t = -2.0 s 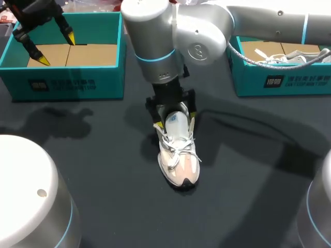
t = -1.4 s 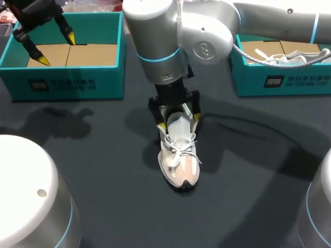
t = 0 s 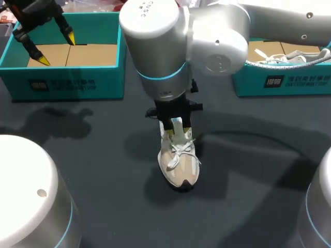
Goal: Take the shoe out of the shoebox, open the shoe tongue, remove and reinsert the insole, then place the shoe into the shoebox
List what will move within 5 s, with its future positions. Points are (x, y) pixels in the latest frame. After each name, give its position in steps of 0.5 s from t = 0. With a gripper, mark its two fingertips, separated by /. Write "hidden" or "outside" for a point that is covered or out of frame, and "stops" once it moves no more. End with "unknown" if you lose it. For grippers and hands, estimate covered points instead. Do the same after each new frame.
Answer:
robot's right gripper: (174, 133)/(183, 132) (176, 127)/(183, 125) (175, 124)/(181, 123) (175, 124)/(181, 123) (162, 112)/(178, 102) (160, 113)/(175, 91) (168, 109)/(174, 85) (167, 106)/(169, 82) (165, 105)/(164, 83) (170, 108)/(168, 91) (174, 109)/(172, 95)

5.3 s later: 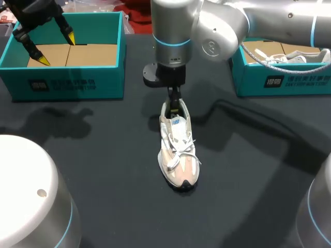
white and pink sneaker: (178, 144) (178, 144) (177, 142) (190, 128) (211, 106) (220, 97) (266, 61) (276, 43) (291, 20) (303, 6) (312, 5)
robot's right gripper: (174, 112)/(172, 97) (172, 114)/(171, 104) (173, 111)/(172, 107) (184, 95)/(184, 91) (206, 63)/(205, 58) (214, 59)/(213, 54) (255, 26)/(253, 21) (269, 10)/(268, 5) outside outside outside

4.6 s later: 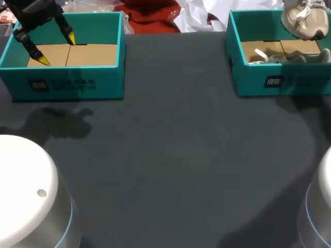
white and pink sneaker: (305, 4) (314, 5) (318, 6) (313, 9) (300, 6) (294, 2) (292, 9) (290, 15) (288, 22) (285, 23) (282, 25)
robot's right gripper: outside outside outside outside outside outside outside outside (329, 15)/outside (325, 17)/(330, 16) (320, 20)/(325, 19)

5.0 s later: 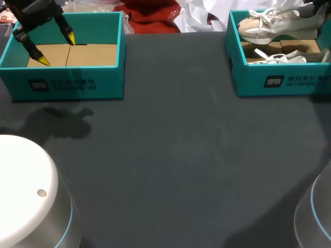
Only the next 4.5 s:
white and pink sneaker: (282, 25) (281, 29) (280, 34) (280, 38) stops
robot's right gripper: (320, 20)/(325, 19) (317, 26)/(322, 25) (316, 32)/(321, 31) (313, 38)/(318, 37) (312, 42)/(316, 42) (311, 44)/(319, 43) (303, 36)/(325, 34) (299, 24)/(323, 22) (299, 25)/(325, 21) (296, 31)/(324, 27)

